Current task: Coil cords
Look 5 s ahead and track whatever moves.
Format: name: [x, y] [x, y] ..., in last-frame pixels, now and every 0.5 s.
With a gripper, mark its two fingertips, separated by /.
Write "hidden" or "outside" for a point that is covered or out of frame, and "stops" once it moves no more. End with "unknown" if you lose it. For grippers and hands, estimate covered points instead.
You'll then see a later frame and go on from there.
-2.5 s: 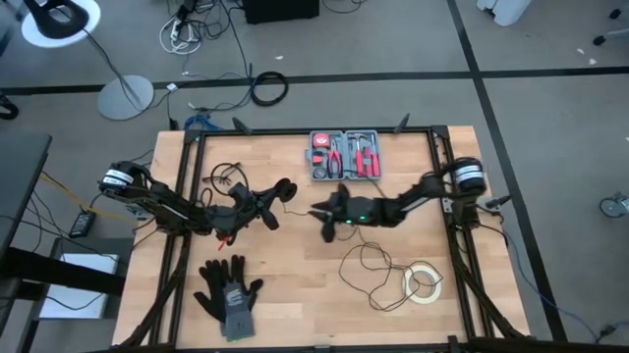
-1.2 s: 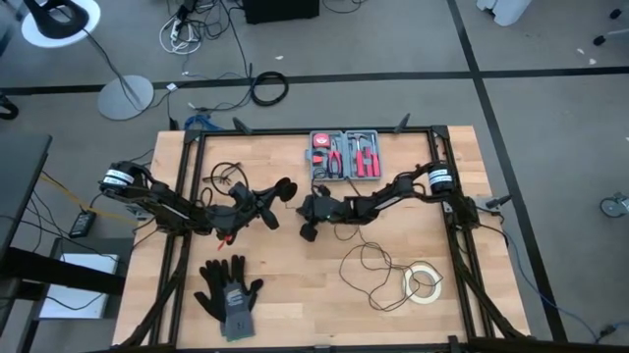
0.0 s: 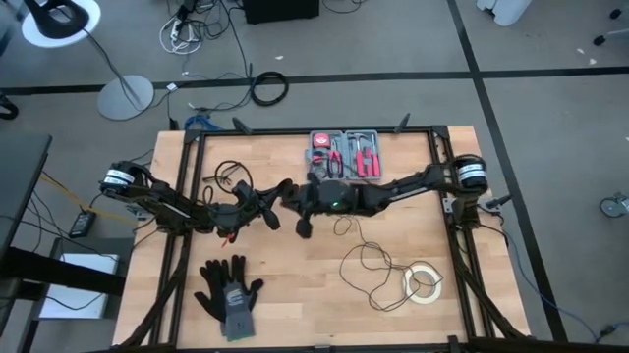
robot's right gripper: [281, 205]/[281, 205] [301, 222]/[302, 220] [325, 222]/[326, 220] [327, 204]/[328, 202] [302, 211]/[304, 207] stops

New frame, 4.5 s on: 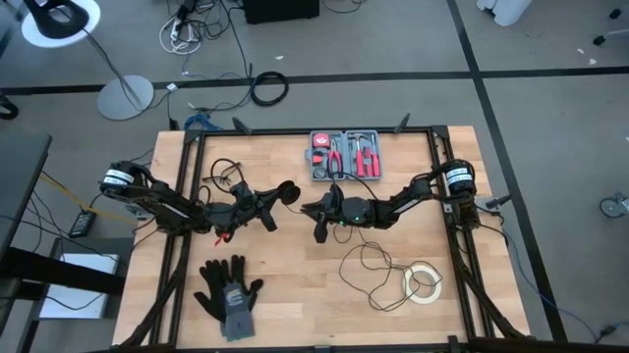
robot's right gripper: [301, 209]/[303, 206] [302, 211]/[303, 207] [305, 215]/[306, 211] [311, 213]/[311, 212] [314, 185]/[314, 185] [285, 208]/[285, 208] [306, 218]/[306, 216] [326, 211]/[326, 209] [315, 216]/[316, 213] [316, 217]/[318, 211] [318, 200]/[318, 200]

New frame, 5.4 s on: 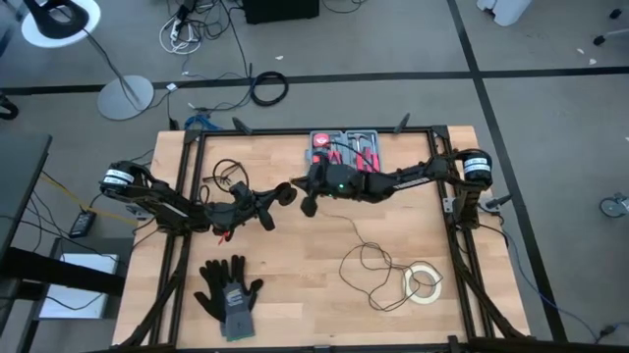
thin black cord: [378, 264] [379, 265] [379, 266] [379, 267] [379, 268] [379, 268] [379, 267] [380, 261] [369, 253] [362, 258] [361, 257]
robot's right gripper: [291, 182]/[291, 182] [280, 202]/[280, 202] [298, 218]/[299, 217] [326, 229]/[326, 226] [330, 224]/[330, 220] [308, 224]/[310, 217] [316, 221]/[316, 221] [336, 193]/[336, 193] [300, 175]/[300, 175] [285, 210]/[285, 210] [299, 214]/[299, 213]

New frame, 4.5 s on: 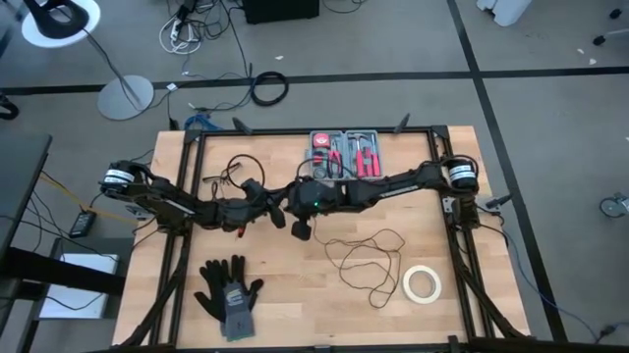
thin black cord: [362, 258] [361, 257] [361, 257] [361, 257] [361, 258] [361, 254] [351, 242] [345, 251] stops
robot's left gripper: [289, 189]/[289, 189] [276, 189]/[276, 189] [274, 188]/[274, 188] [274, 188]/[274, 188] [275, 188]/[275, 188] [276, 190]/[276, 190] [278, 190]/[278, 190] [279, 188]/[279, 188] [279, 189]/[279, 189] [275, 187]/[275, 187] [275, 186]/[275, 186]
robot's right gripper: [285, 210]/[285, 210] [299, 214]/[299, 213] [321, 211]/[322, 208] [330, 220]/[331, 216] [310, 226]/[313, 219] [320, 203]/[320, 203] [303, 176]/[303, 176] [290, 215]/[290, 215] [299, 220]/[299, 219] [320, 231]/[320, 230] [318, 224]/[318, 221]

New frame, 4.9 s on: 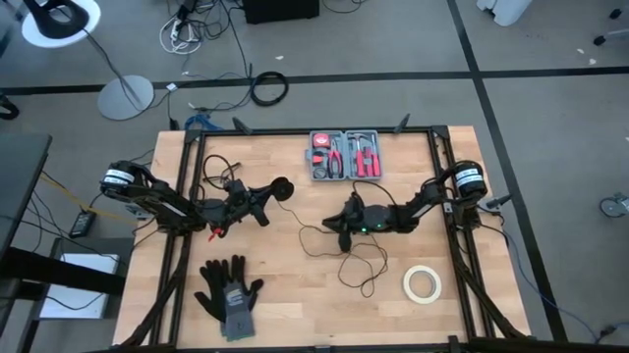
thin black cord: [346, 253] [346, 253] [346, 253] [346, 253] [346, 253] [346, 253] [353, 244] [349, 242] [346, 240] [347, 239] [345, 235]
robot's left gripper: [275, 186]/[275, 186] [275, 186]/[275, 186] [276, 185]/[276, 185] [280, 186]/[280, 186] [280, 188]/[280, 188] [280, 187]/[280, 187] [282, 192]/[282, 192] [287, 194]/[287, 194] [284, 192]/[284, 192] stops
robot's right gripper: [322, 224]/[322, 222] [305, 223]/[307, 216] [302, 224]/[304, 217] [300, 223]/[301, 215] [297, 225]/[298, 219] [301, 226]/[301, 226] [322, 198]/[322, 198] [298, 185]/[298, 185] [301, 193]/[301, 193] [321, 199]/[321, 199] [313, 176]/[313, 176]

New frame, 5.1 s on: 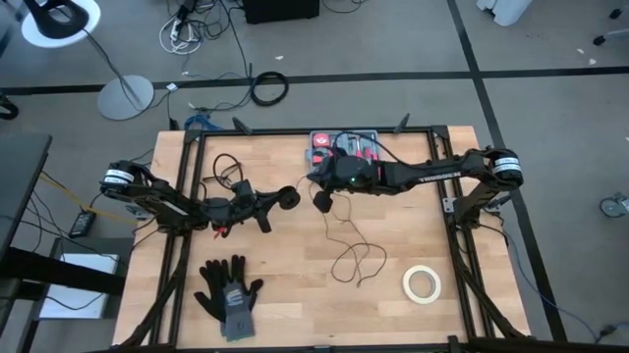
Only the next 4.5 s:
black spool: [288, 198] [292, 196] [297, 193] [299, 190] [300, 191] [293, 190] [288, 188] [288, 187] [287, 186] [281, 185]
robot's left gripper: [282, 193]/[282, 193] [286, 190]/[286, 190] [290, 189]/[290, 189] [292, 187]/[292, 187] [292, 187]/[292, 187] [285, 186]/[285, 186] [282, 184]/[282, 184] [281, 183]/[281, 183] [280, 183]/[280, 183] [274, 181]/[274, 181]
robot's right gripper: [308, 176]/[308, 176] [298, 186]/[298, 186] [292, 204]/[292, 204] [292, 206]/[292, 206] [308, 211]/[308, 211] [326, 219]/[326, 219] [326, 215]/[326, 214] [292, 227]/[293, 219] [300, 219]/[301, 218] [377, 203]/[377, 203]

